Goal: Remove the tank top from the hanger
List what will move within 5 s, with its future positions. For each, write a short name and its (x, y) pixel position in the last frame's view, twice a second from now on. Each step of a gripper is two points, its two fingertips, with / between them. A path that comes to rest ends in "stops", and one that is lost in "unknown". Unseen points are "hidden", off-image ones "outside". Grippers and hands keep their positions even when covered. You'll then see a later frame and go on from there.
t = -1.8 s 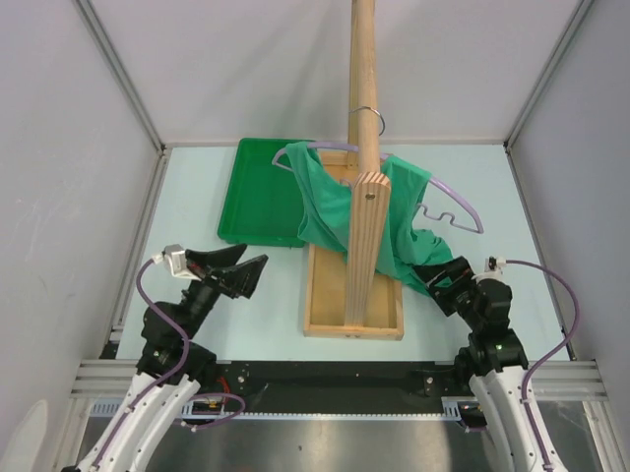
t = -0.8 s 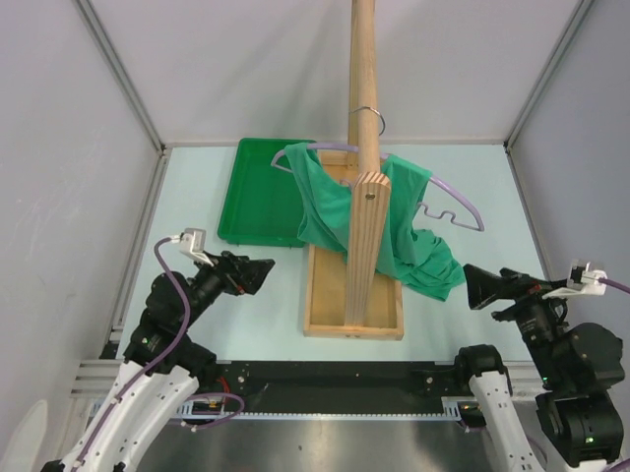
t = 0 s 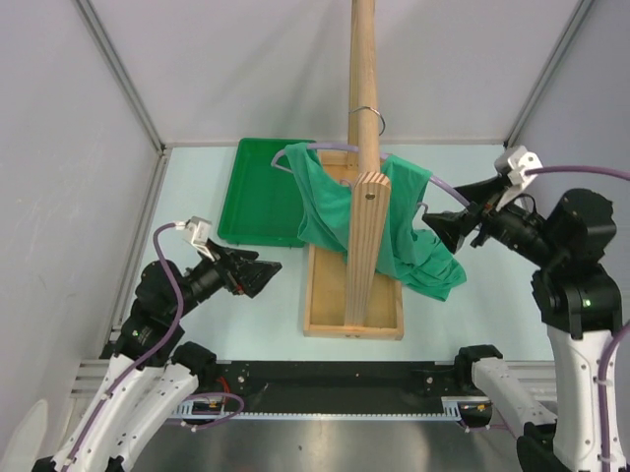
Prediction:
green tank top: (374, 222) (373, 225) (373, 220) (382, 209) (397, 220) (395, 233) (390, 245) (386, 248) stops
purple clothes hanger: (378, 176) (375, 172) (373, 167) (395, 146) (415, 170) (405, 204) (393, 228) (387, 233) (391, 234) (398, 238) (402, 240)
robot's left gripper: (259, 253)/(280, 261) (264, 254)/(284, 263) (264, 252)/(284, 262) (262, 250)/(283, 260) (273, 233)/(292, 240) (316, 204)/(333, 207) (325, 188)/(342, 190) (312, 189)/(325, 191) (327, 191)/(328, 191) (317, 184)/(317, 184) (324, 194)/(324, 194)
robot's right gripper: (425, 213)/(452, 189) (408, 186)/(426, 157) (404, 169)/(406, 165) (426, 150)/(430, 146) (443, 173)/(447, 171) (429, 212)/(433, 211) (398, 226)/(401, 224) (389, 230)/(392, 228) (398, 231)/(401, 229) (416, 246)/(419, 243) (429, 248)/(433, 246)

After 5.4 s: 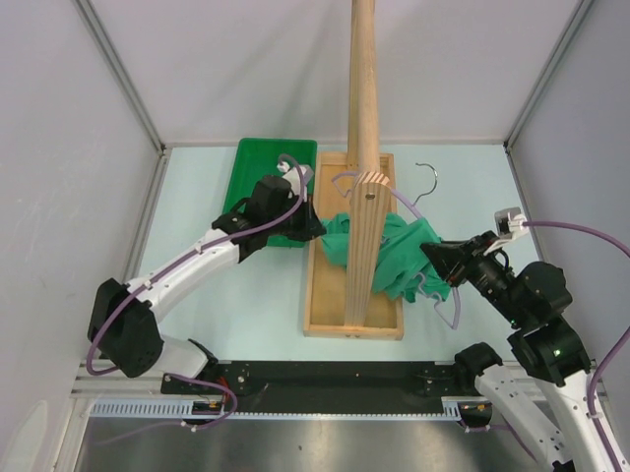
purple clothes hanger: (402, 237) (395, 238) (389, 241) (384, 242) (379, 243) (377, 241) (368, 232) (356, 214) (354, 211) (351, 209) (333, 198)
robot's left gripper: (324, 229)/(324, 229) (322, 227)/(336, 233) (350, 228)/(360, 232) (364, 231)/(374, 224) (360, 223)/(371, 209) (368, 215)/(377, 203) (384, 200)/(384, 199) (371, 189)/(372, 189) stops
robot's right gripper: (423, 242)/(427, 241) (416, 241)/(419, 240) (406, 244)/(409, 243) (401, 245)/(404, 243) (391, 248)/(394, 246) (389, 249)/(391, 247) (385, 258)/(388, 256) (388, 250)/(403, 242) (386, 248)/(398, 244) (385, 243)/(390, 241) (394, 244)/(394, 244)

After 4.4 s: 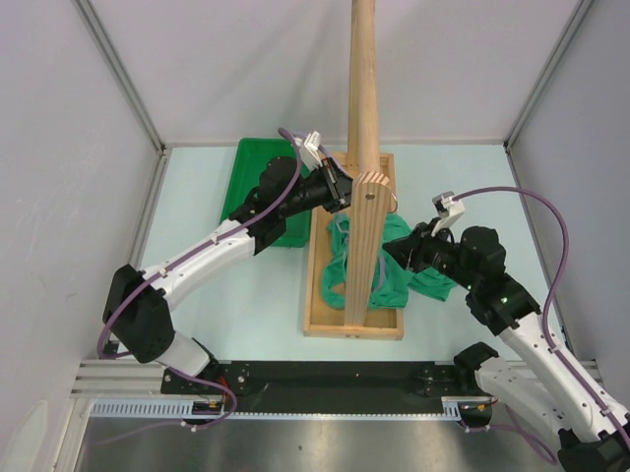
purple clothes hanger: (354, 210) (336, 200) (319, 190) (304, 178) (318, 196) (325, 203) (327, 206) (334, 206) (359, 196) (384, 166) (373, 127)
robot's left gripper: (374, 192)/(374, 191) (372, 190)/(372, 190) (339, 163)/(339, 163) (309, 143)/(309, 142) (314, 161)/(314, 160) (321, 164)/(321, 163) (318, 165)/(318, 164) (318, 169)/(318, 168) (308, 193)/(310, 171) (304, 219)/(317, 208) (309, 235)/(323, 231)
robot's right gripper: (385, 244)/(391, 242) (391, 243)/(391, 243) (410, 255)/(410, 255) (405, 256)/(407, 256) (374, 251)/(397, 236) (363, 262)/(373, 251) (362, 263)/(370, 254) (368, 257)/(370, 256) (390, 253)/(392, 252) (423, 224)/(426, 223) (415, 182)/(418, 181)

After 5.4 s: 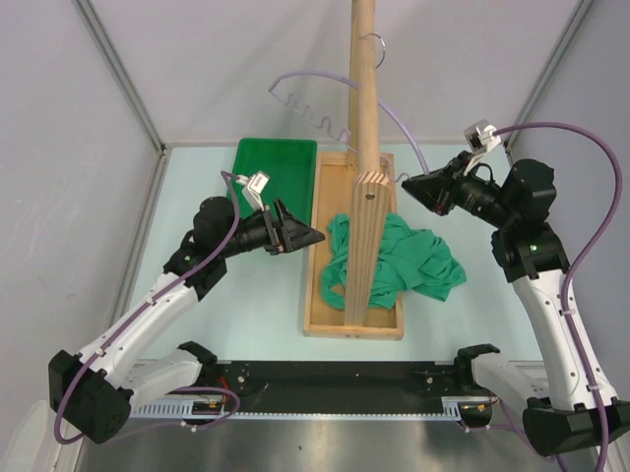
green tank top: (389, 263) (389, 263) (389, 263) (389, 263) (392, 261) (392, 259) (383, 256) (347, 248) (328, 249) (339, 265) (346, 272)
purple clothes hanger: (354, 119) (357, 118) (361, 117) (354, 107) (352, 116) (352, 111) (357, 108) (365, 116) (362, 116) (362, 110) (355, 106)
robot's left gripper: (310, 237)/(323, 235) (313, 242)/(325, 241) (330, 255)/(349, 258) (339, 270)/(363, 276) (339, 256)/(367, 265) (355, 259)/(357, 260) (338, 241)/(338, 241) (298, 221)/(298, 221) (296, 219)/(296, 219) (353, 248)/(353, 248) (338, 240)/(364, 248)
robot's right gripper: (406, 181)/(408, 180) (402, 180)/(404, 178) (410, 195)/(439, 189) (430, 233)/(460, 238) (428, 238)/(459, 243) (428, 241)/(458, 246) (425, 242)/(456, 249) (423, 244)/(453, 250) stops

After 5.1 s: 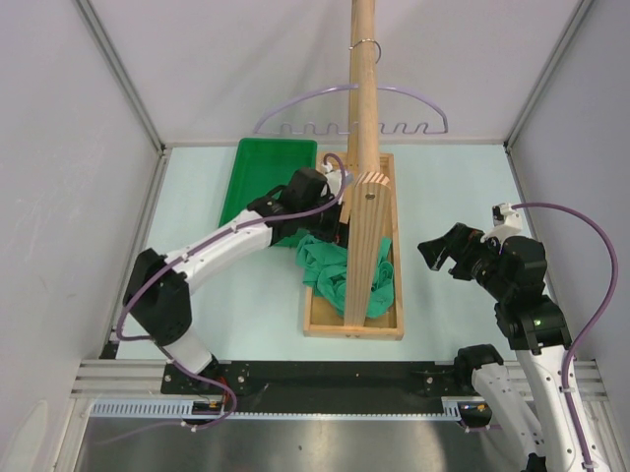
green tank top: (348, 273) (348, 276) (350, 280) (335, 273) (284, 232) (244, 149) (236, 111) (267, 143) (267, 130) (285, 154) (278, 176)
purple clothes hanger: (352, 105) (352, 112) (349, 114) (353, 111) (353, 106) (357, 105) (361, 110) (371, 114) (376, 140) (378, 254) (380, 265)
robot's left gripper: (338, 235)/(364, 243) (344, 251)/(368, 261) (359, 262)/(360, 263) (330, 242)/(330, 242) (247, 189)/(247, 189) (216, 94)/(216, 94) (230, 61)/(230, 61) (261, 91)/(261, 91) (270, 76)/(270, 76) (274, 92)/(274, 92) (266, 138)/(266, 138)

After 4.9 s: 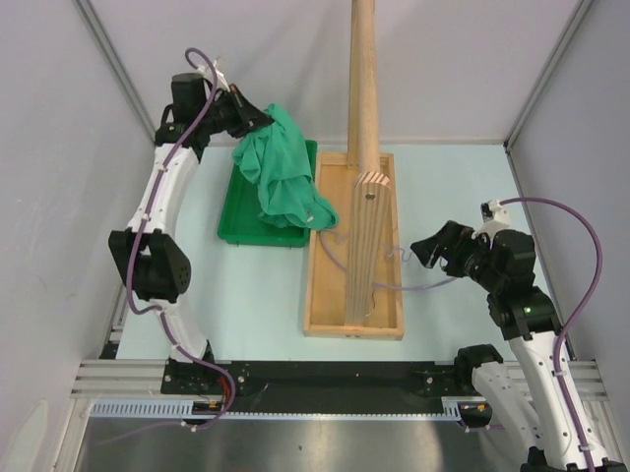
green tank top: (282, 173) (268, 183) (248, 165) (241, 161) (233, 166) (254, 177) (266, 189) (267, 195) stops
robot's left gripper: (272, 121)/(272, 121) (242, 138)/(242, 138) (220, 104)/(220, 104) (207, 103)/(207, 103) (202, 111)/(202, 111) (263, 130)/(263, 130) (258, 175)/(271, 169) (233, 148)/(260, 138) (330, 256)/(338, 258) (332, 272)/(344, 275) (357, 253)/(367, 261)

